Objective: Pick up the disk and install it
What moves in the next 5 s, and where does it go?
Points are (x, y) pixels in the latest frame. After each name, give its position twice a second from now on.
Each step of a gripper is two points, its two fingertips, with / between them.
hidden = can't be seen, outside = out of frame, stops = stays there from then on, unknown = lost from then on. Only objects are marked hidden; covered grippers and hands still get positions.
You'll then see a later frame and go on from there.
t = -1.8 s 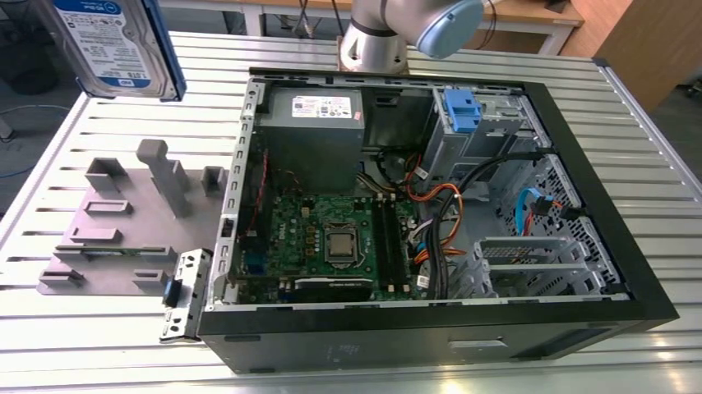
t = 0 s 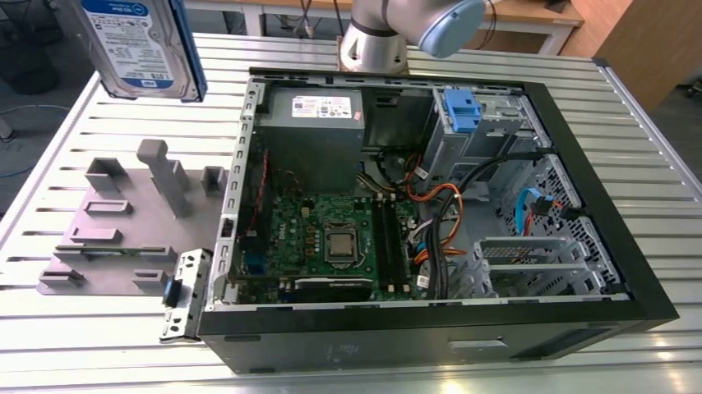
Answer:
hard disk in blue caddy: (134, 37) (142, 38) (150, 38) (158, 38) (167, 39) (175, 39) (184, 39) (194, 39) (203, 39) (213, 40) (223, 40)

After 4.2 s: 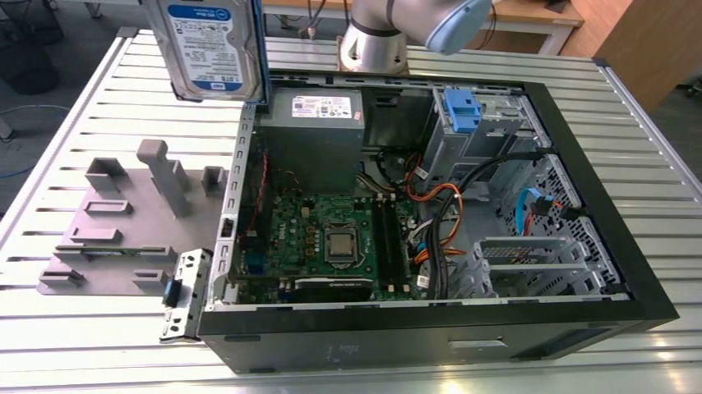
hard disk in blue caddy: (207, 39) (217, 40) (227, 40) (236, 40) (246, 41) (257, 41) (268, 42) (280, 42) (292, 42) (304, 43) (316, 43)
black robot gripper: outside outside outside (228, 1)/(231, 0) (238, 2)/(241, 0) (250, 3)/(253, 0) (263, 4)/(265, 0) (275, 4)/(277, 0) (288, 5)/(290, 0) (301, 6)/(303, 0) (314, 6)/(316, 0)

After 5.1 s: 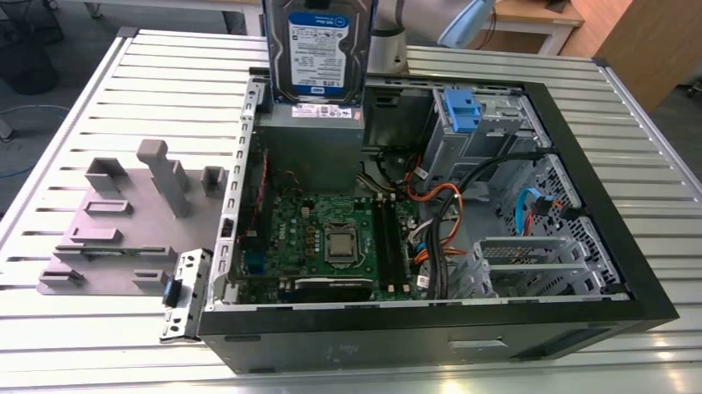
hard disk in blue caddy: (318, 43) (329, 43) (340, 44) (352, 44) (363, 45) (373, 45) (383, 45) (392, 45) (401, 46) (409, 46) (415, 46)
black robot gripper: (317, 7)/(318, 0) (329, 7)/(330, 0) (341, 8)/(341, 0) (354, 9)/(354, 0) (367, 10)/(366, 0) (378, 10)/(376, 0) (388, 11)/(386, 0) (398, 12)/(395, 0) (408, 12)/(405, 1) (417, 13)/(414, 1) (424, 13)/(421, 1)

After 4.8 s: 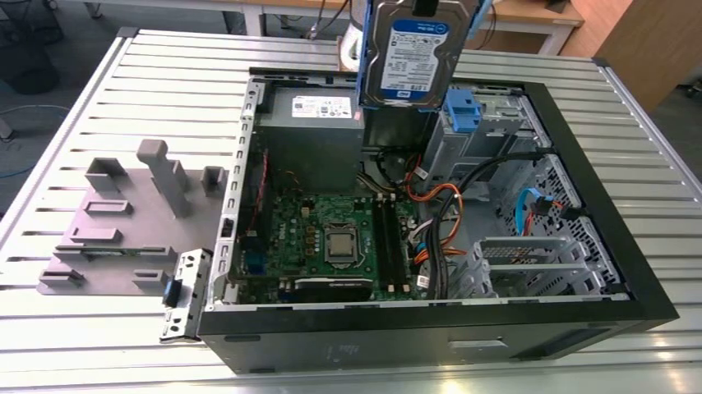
hard disk in blue caddy: (415, 46) (416, 46) (418, 47) (419, 47) (420, 51) (422, 55) (423, 59) (425, 63) (427, 69) (429, 76) (432, 82)
black robot gripper: (423, 13)/(420, 1) (425, 14)/(422, 1) (427, 15)/(424, 2) (429, 15)/(426, 2) (430, 20)/(427, 6) (432, 24)/(429, 11) (434, 29)/(430, 15) (436, 34)/(432, 20) (438, 41)/(435, 26) (440, 48)/(437, 33) (443, 55)/(439, 40)

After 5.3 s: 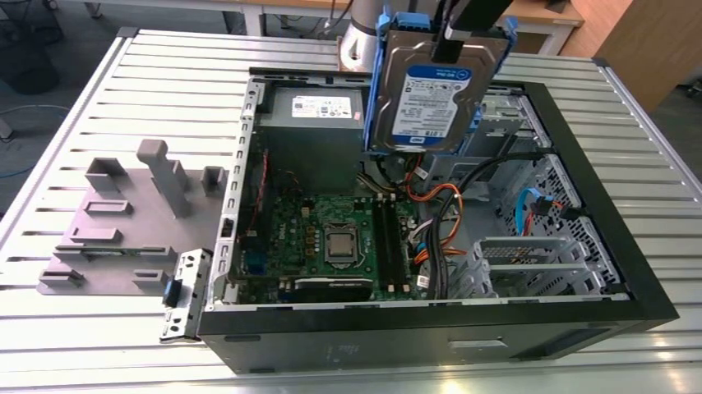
hard disk in blue caddy: (433, 85) (436, 93) (439, 101) (441, 108) (443, 114) (444, 118) (445, 122) (446, 126) (448, 130) (450, 135) (451, 139)
black robot gripper: (444, 59)/(440, 44) (448, 69)/(443, 53) (451, 78)/(446, 61) (454, 86)/(449, 69) (456, 93)/(451, 75) (457, 97)/(453, 79) (459, 101)/(454, 83) (461, 105)/(455, 88) (462, 110)/(457, 92) (464, 115)/(458, 97) (466, 121)/(460, 102)

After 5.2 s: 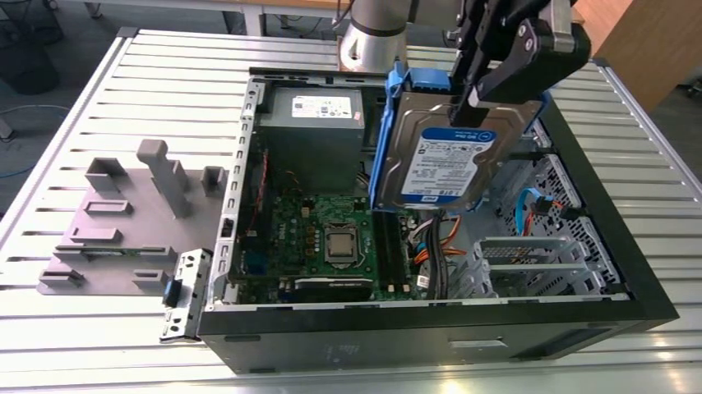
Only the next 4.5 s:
hard disk in blue caddy: (452, 141) (454, 148) (456, 150) (456, 151) (457, 154) (459, 158) (461, 164) (463, 170) (464, 175) (465, 175)
black robot gripper: (466, 123)/(461, 104) (469, 131)/(463, 112) (470, 133)/(464, 114) (471, 135)/(465, 115) (471, 138)/(466, 118) (473, 143)/(468, 123) (475, 149)/(470, 129) (477, 156)/(472, 135) (479, 162)/(474, 141) (480, 162)/(475, 141)

